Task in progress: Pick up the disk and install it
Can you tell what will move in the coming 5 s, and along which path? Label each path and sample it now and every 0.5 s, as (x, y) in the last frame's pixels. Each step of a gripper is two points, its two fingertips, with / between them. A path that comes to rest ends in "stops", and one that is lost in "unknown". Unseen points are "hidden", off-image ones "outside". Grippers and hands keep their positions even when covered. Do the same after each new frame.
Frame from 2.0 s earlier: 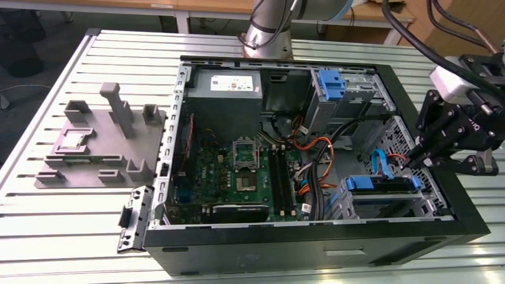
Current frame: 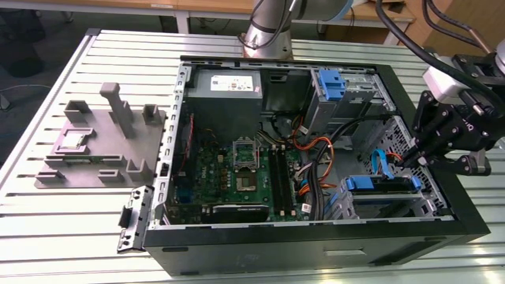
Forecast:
gripper: (407, 160)/(409, 164) (407, 160)/(409, 164) (408, 161)/(409, 165) (408, 161)/(410, 165) (408, 160)/(410, 164) (408, 160)/(410, 164) (410, 162)/(411, 166) (408, 165)/(410, 169) (407, 168)/(408, 172) (402, 169)/(404, 173) (403, 170)/(404, 174)

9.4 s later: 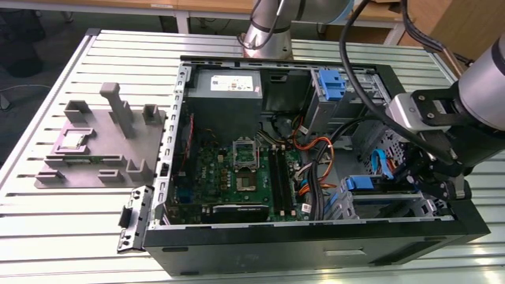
gripper: (398, 174)/(399, 178) (397, 175)/(398, 179) (397, 175)/(398, 179) (396, 173)/(399, 181) (398, 171)/(401, 180) (402, 167)/(405, 176) (403, 165)/(407, 174) (402, 166)/(405, 174) stops

